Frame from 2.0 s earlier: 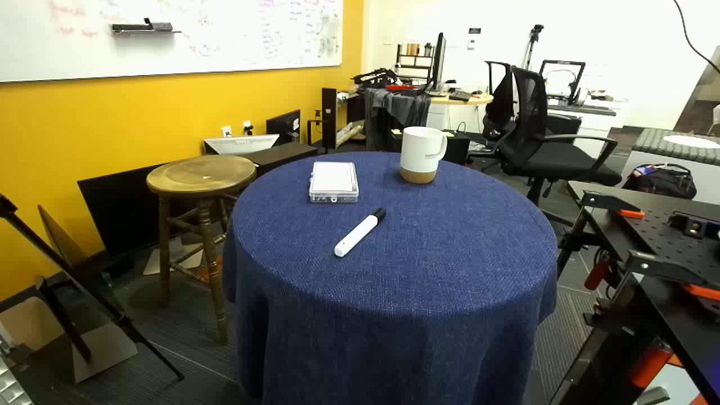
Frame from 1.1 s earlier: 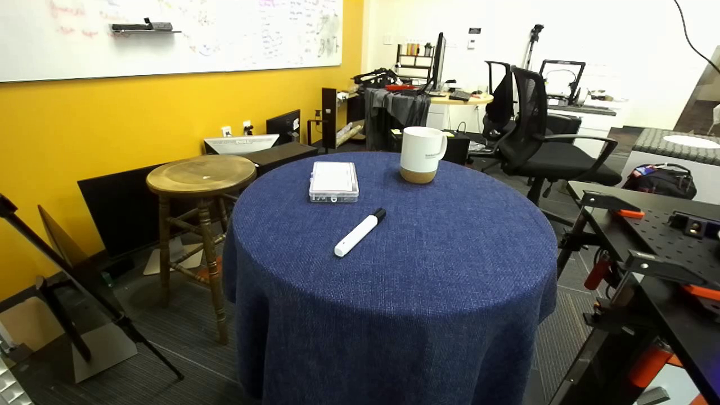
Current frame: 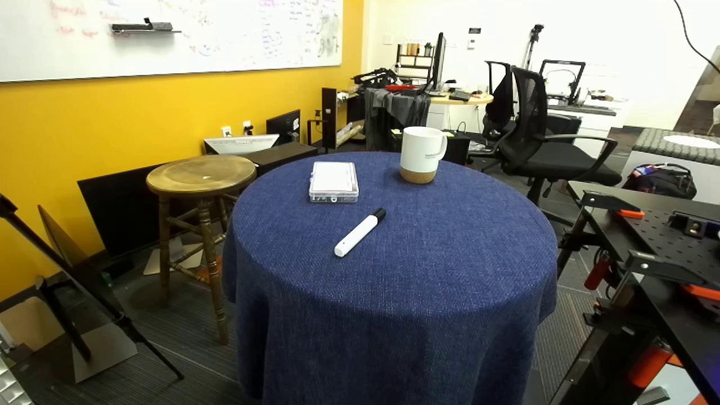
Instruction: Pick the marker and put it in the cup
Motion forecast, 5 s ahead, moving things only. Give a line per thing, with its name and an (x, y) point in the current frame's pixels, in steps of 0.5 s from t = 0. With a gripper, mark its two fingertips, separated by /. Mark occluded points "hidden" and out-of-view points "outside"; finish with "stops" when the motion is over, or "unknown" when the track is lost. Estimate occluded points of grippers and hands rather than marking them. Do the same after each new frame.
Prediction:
gripper: outside outside outside outside (407, 41)/(348, 14) (398, 97)/(334, 73) (387, 115)/(326, 95) (381, 147)/(325, 134) (383, 174)/(329, 164) (384, 181)/(330, 171) (389, 194)/(335, 186)

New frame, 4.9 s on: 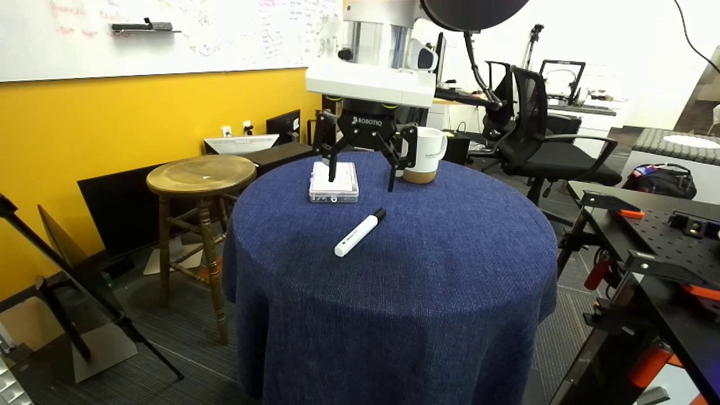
white marker with black cap: (360, 232) (360, 232) (360, 232) (360, 232) (358, 233) (357, 234) (347, 225) (342, 184) (345, 144) (351, 109) (363, 86)
gripper: (387, 188)/(334, 179) (391, 206)/(338, 198) (388, 221)/(337, 214) (382, 234)/(342, 228) (365, 235)/(354, 233) (364, 236)/(353, 234) (355, 228)/(344, 225) (351, 188)/(340, 184) (354, 144)/(344, 139) (357, 111)/(348, 105) (373, 89)/(366, 83)

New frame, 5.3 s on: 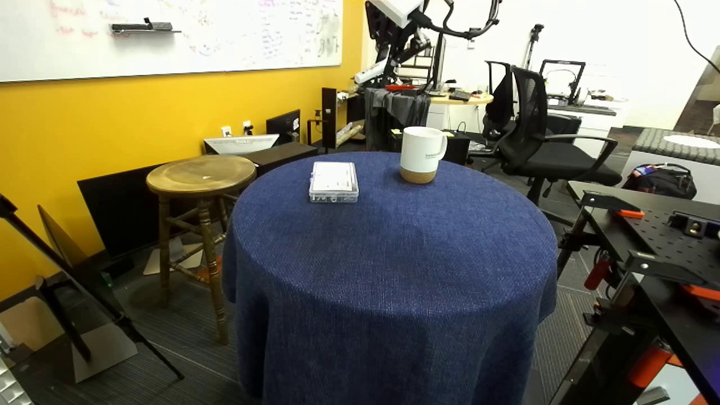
white marker with black cap: (375, 70) (397, 66) (423, 78) (437, 78) (445, 79) (438, 85) (429, 94) (433, 97) (436, 104) (437, 111) (429, 114)
gripper: (386, 72)/(379, 66) (409, 67)/(403, 61) (436, 77)/(429, 72) (456, 75)/(450, 71) (461, 77)/(455, 72) (450, 82)/(443, 77) (441, 93)/(434, 89) (445, 94)/(439, 92) (441, 104)/(434, 102) (450, 104)/(443, 103) (440, 108)/(433, 107)

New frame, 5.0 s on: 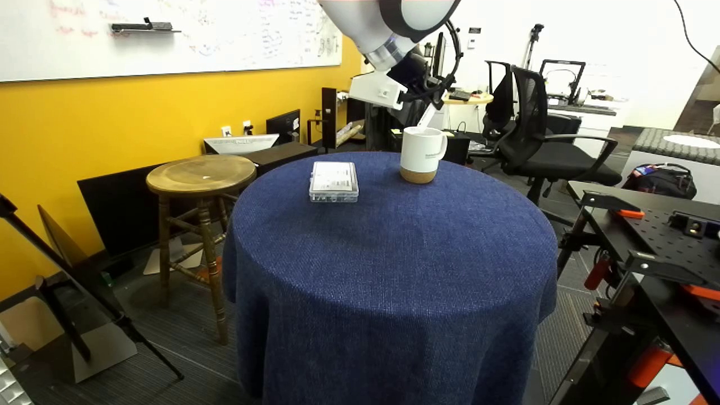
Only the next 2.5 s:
white marker with black cap: (429, 114) (428, 138) stops
gripper: (440, 108)/(433, 107) (440, 107)/(421, 104) (442, 100)/(412, 94) (428, 84)/(398, 72) (387, 72)/(362, 50) (358, 71)/(336, 43)

